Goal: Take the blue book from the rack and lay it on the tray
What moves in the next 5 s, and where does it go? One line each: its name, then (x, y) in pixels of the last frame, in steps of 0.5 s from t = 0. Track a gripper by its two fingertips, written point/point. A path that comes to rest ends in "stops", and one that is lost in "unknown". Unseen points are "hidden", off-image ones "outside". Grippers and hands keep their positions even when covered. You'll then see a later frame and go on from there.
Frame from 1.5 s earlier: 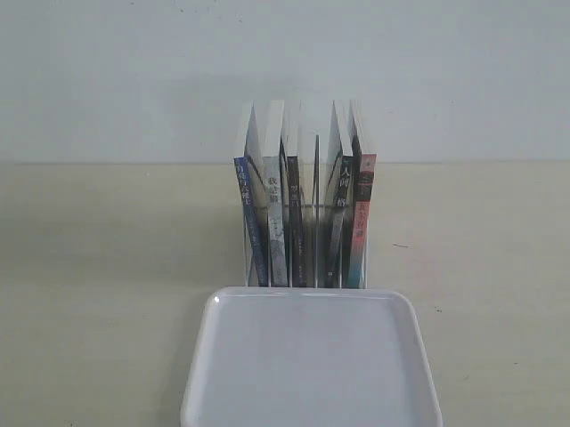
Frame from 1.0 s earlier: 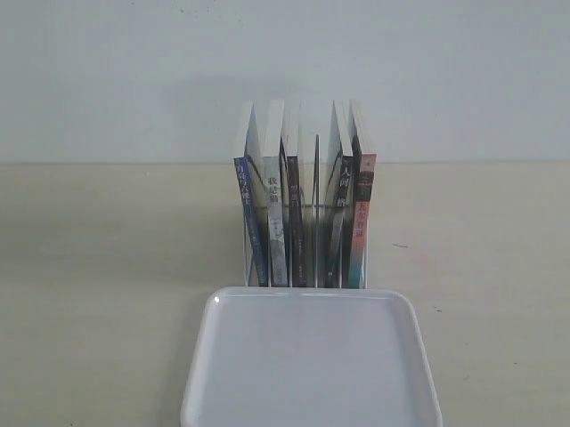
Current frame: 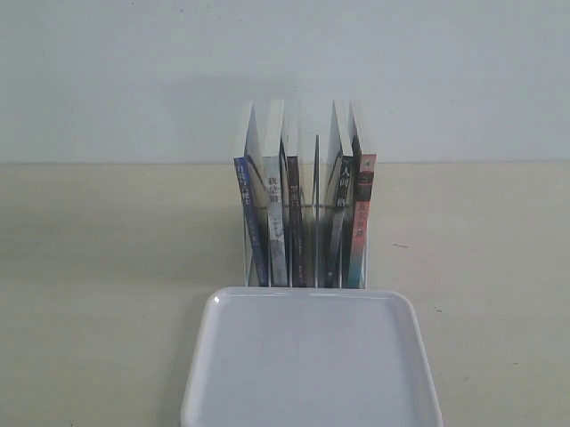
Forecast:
robot's right gripper: outside outside outside outside outside (418, 92)/(419, 92) (381, 107)/(381, 107) (369, 117)/(369, 117) (352, 128)/(395, 117) (337, 122)/(380, 113) (342, 135)/(383, 125)

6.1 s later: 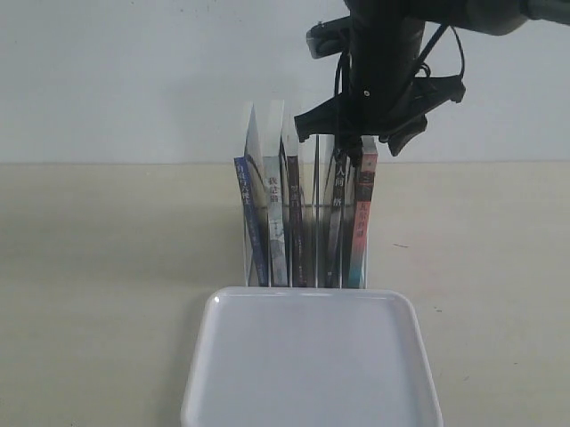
red and teal book: (360, 199) (363, 198) (366, 179) (369, 148) (366, 142) (363, 159) (361, 182) (360, 201) stops
robot's right gripper: (348, 159)/(387, 149) (355, 163)/(371, 159) (355, 161)/(372, 157) (361, 86)/(380, 83) (359, 86)/(378, 83) (342, 122)/(359, 118) (341, 134)/(357, 131) (333, 75)/(373, 71) (286, 127)/(324, 127) (271, 145)/(308, 144) (283, 141)/(321, 138)

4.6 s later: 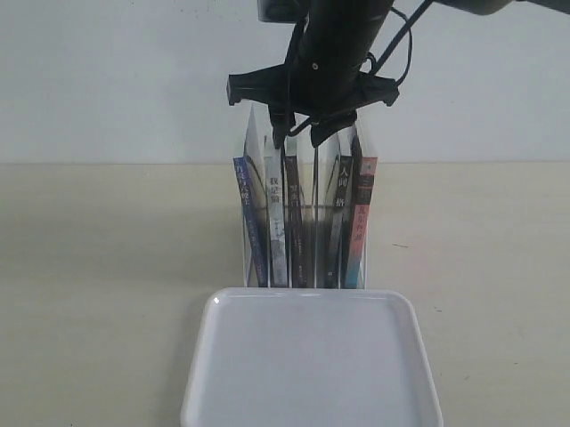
dark brown book: (297, 200) (301, 200) (307, 200) (309, 200) (312, 201) (315, 173) (317, 141) (318, 138) (315, 148) (311, 172) (306, 197)
robot's right gripper: (273, 145)/(310, 144) (285, 139)/(322, 136) (283, 119)/(321, 116) (288, 124)/(326, 120) (295, 167)/(331, 162) (311, 168)/(321, 166) (313, 94)/(324, 93) (315, 96)/(325, 95) (310, 89)/(320, 88) (303, 143)/(313, 142) (283, 160)/(312, 157)

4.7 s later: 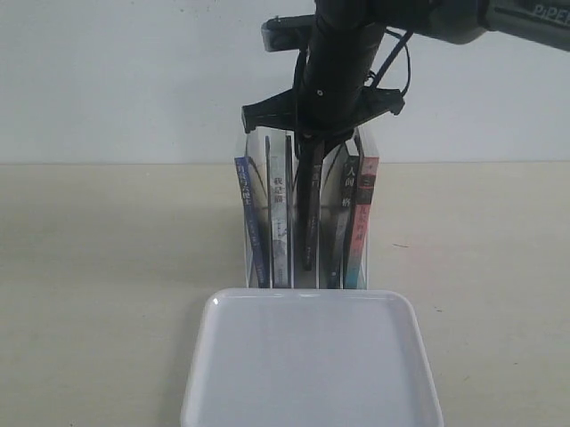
blue book: (253, 199) (252, 199) (252, 199) (252, 199) (252, 199) (252, 197) (252, 194) (244, 159) (237, 124) (188, 117) (125, 141)
dark brown book: (310, 189) (304, 200) stops
robot's right gripper: (300, 155)/(310, 153) (286, 155)/(316, 152) (201, 75)/(239, 73) (175, 124)/(211, 114) (203, 140)/(235, 129) (224, 175)/(239, 171) (228, 163)/(239, 161) (229, 117)/(241, 115) (231, 77)/(243, 75) (162, 23)/(181, 21) (87, 56)/(108, 51)

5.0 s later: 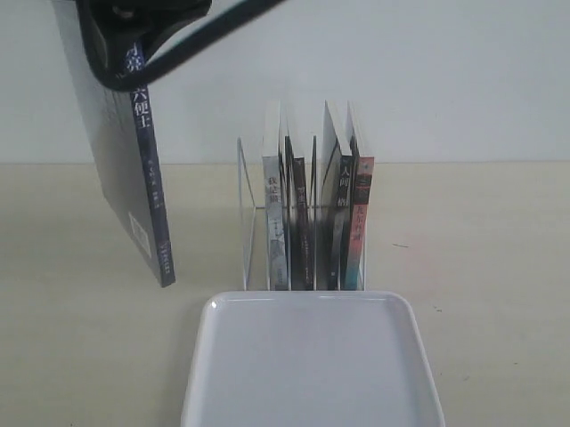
blue book: (125, 141) (87, 164) (293, 198) (408, 245) (370, 283) (358, 304) (360, 324) (336, 343) (305, 357) stops
robot's right gripper: (87, 56)/(108, 51) (46, 77)/(69, 73) (41, 206)/(63, 197) (418, 189)/(436, 182) (330, 274)/(342, 263) (307, 290)/(317, 278) (317, 317)/(326, 305) (278, 344)/(314, 314) (187, 246)/(187, 246) (190, 232)/(190, 232) (183, 227)/(183, 227)

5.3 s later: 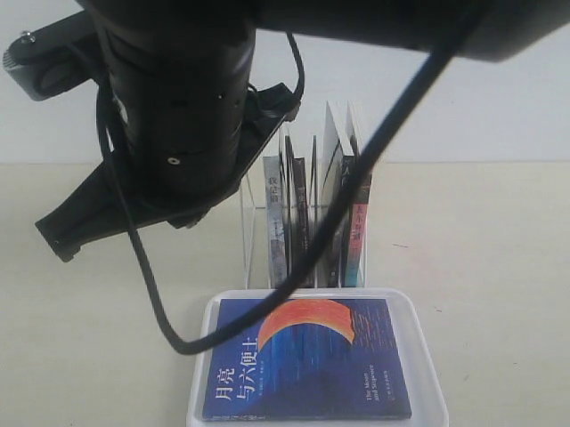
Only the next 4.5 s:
robot's right gripper: (179, 221)/(179, 220) (161, 157)/(161, 157) (164, 72)/(164, 72) (152, 2)/(153, 2) outside outside outside outside outside outside

